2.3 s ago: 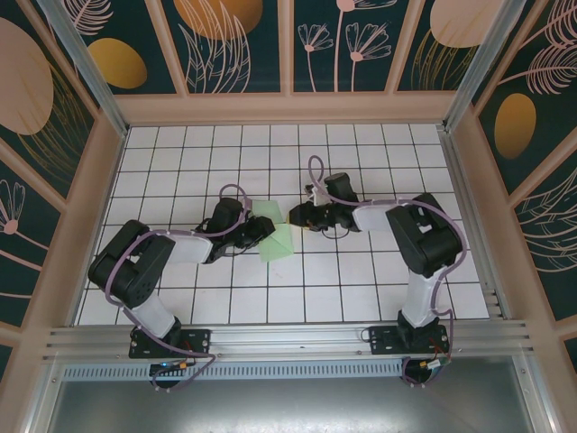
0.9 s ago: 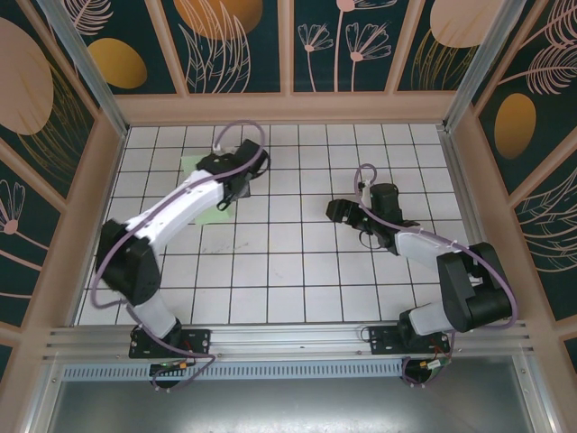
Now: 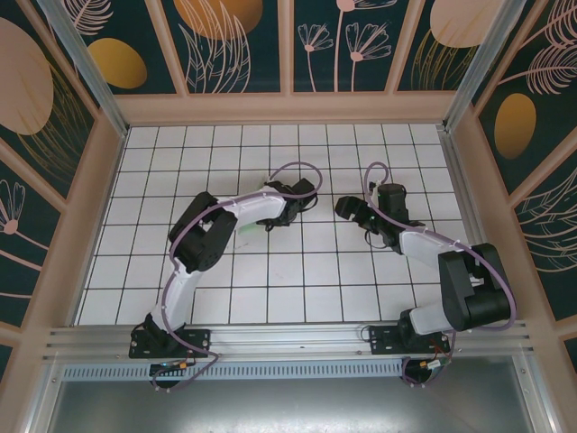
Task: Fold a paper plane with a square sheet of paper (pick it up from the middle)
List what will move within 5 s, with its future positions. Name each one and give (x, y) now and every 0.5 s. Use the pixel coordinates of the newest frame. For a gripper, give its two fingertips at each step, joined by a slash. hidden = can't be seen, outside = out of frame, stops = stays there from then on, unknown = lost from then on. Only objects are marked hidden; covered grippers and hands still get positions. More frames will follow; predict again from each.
light green paper sheet: (259, 207) (270, 211) (273, 215) (275, 216) (285, 225) stops
robot's left gripper: (261, 216)/(266, 216) (287, 209)/(310, 208) (243, 186)/(272, 179) (201, 203)/(229, 190) (205, 205)/(232, 192) (237, 207)/(251, 199) (265, 211)/(274, 206) (268, 215)/(276, 210) (273, 215)/(280, 210) (274, 219)/(281, 214) (274, 221)/(280, 217)
robot's right gripper: (339, 205)/(358, 213) (339, 207)/(357, 216) (296, 194)/(308, 197) (253, 214)/(261, 215) (261, 230)/(268, 228) (291, 217)/(306, 218) (301, 229)/(315, 237) (297, 233)/(308, 240) (297, 238)/(307, 245) (297, 241)/(302, 245) (300, 244)/(303, 247)

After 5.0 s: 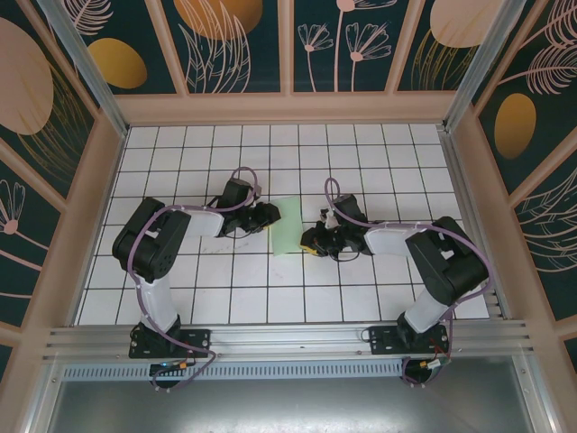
robot's left gripper: (274, 221)/(280, 217) (275, 221)/(280, 217) (276, 217)/(282, 213) (276, 209)/(280, 207) (274, 215)/(277, 213) stops
robot's right gripper: (300, 244)/(303, 247) (299, 240)/(300, 241) (291, 229)/(291, 230) (287, 227)/(288, 227) (284, 225)/(284, 225) (284, 226)/(284, 226) (283, 225)/(283, 225) stops

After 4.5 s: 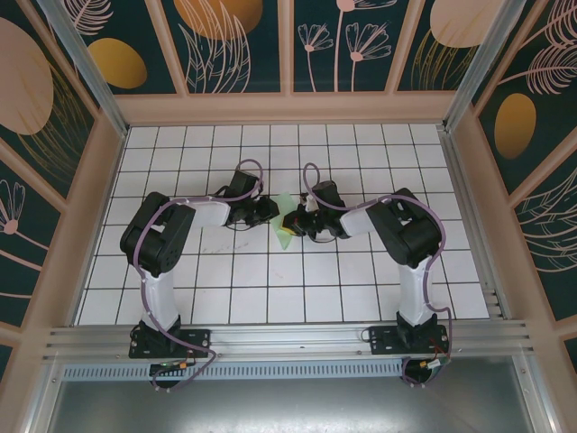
robot's left gripper: (274, 215)/(278, 213) (270, 212)/(276, 209) (259, 200)/(265, 196) (272, 213)/(273, 212) (275, 222)/(275, 221) (275, 225)/(275, 225) (275, 225)/(275, 225) (276, 225)/(276, 225) (277, 225)/(277, 224) (276, 224)/(277, 224) (282, 225)/(283, 225)

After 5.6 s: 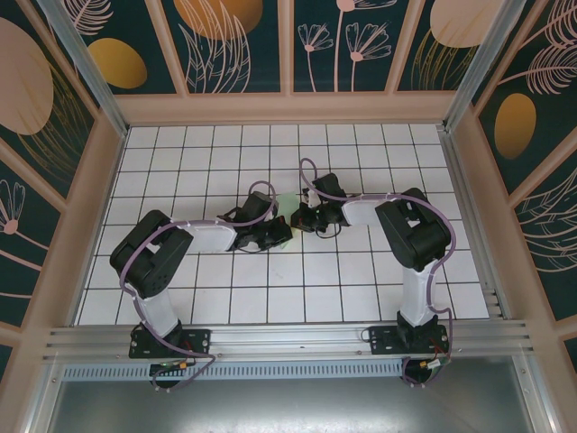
robot's left gripper: (291, 237)/(291, 236) (290, 242)/(290, 242) (290, 243)/(291, 243) (289, 237)/(290, 237) (290, 243)/(290, 242) (285, 250)/(286, 250) (287, 241)/(288, 241) (285, 246)/(286, 246) stops
robot's right gripper: (291, 226)/(292, 226) (291, 226)/(292, 226) (291, 226)/(292, 226) (291, 226)/(292, 226) (291, 226)/(292, 226) (291, 226)/(292, 226) (294, 228)/(294, 228) (294, 228)/(295, 228) (287, 233)/(287, 233) (290, 234)/(290, 234) (314, 210)/(314, 210)

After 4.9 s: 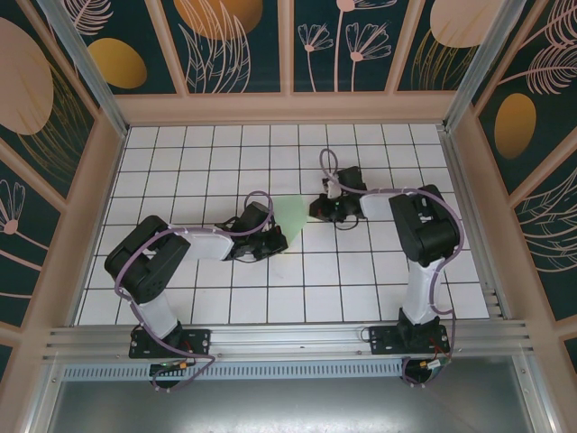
robot's left gripper: (284, 247)/(285, 247) (279, 247)/(280, 247) (281, 242)/(282, 241) (284, 242)/(285, 242) (276, 251)/(277, 251) (277, 240)/(278, 240) (279, 243)/(280, 242) (279, 243)/(280, 243) (281, 243)/(282, 242) (283, 220)/(289, 218) (279, 224)/(281, 223)
robot's right gripper: (309, 213)/(309, 214) (302, 217)/(302, 217) (291, 231)/(292, 231) (291, 231)/(291, 231) (291, 231)/(292, 231) (291, 231)/(291, 231) (290, 229)/(291, 229) (289, 233)/(290, 233) (319, 214)/(320, 214) (312, 212)/(321, 218) (302, 219)/(311, 225)

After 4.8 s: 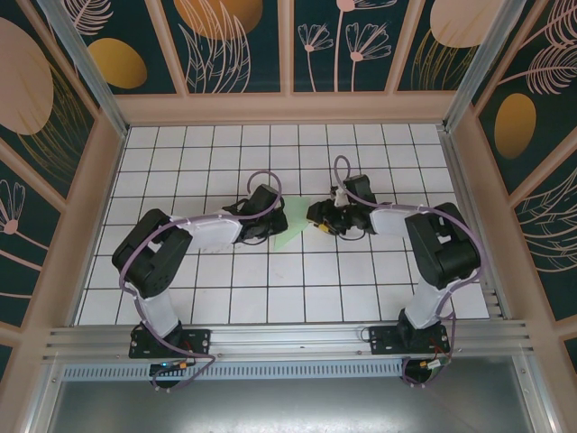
light green paper sheet: (290, 220) (290, 220) (290, 220) (290, 219) (295, 211) (303, 201) (309, 202) (310, 215) (311, 224) stops
robot's left gripper: (280, 224)/(283, 223) (278, 224)/(281, 223) (278, 224)/(281, 223) (277, 224)/(279, 224) (275, 224)/(279, 223) (251, 202)/(272, 195) (248, 208)/(275, 203) (266, 212)/(287, 216) (284, 217)/(303, 227) (295, 227)/(309, 239) (299, 230)/(308, 240)
robot's right gripper: (306, 217)/(315, 224) (300, 219)/(308, 225) (300, 220)/(308, 226) (294, 217)/(300, 221) (296, 224)/(297, 225) (304, 202)/(304, 202) (311, 203)/(311, 204) (315, 219)/(315, 219) (315, 226)/(316, 227) stops

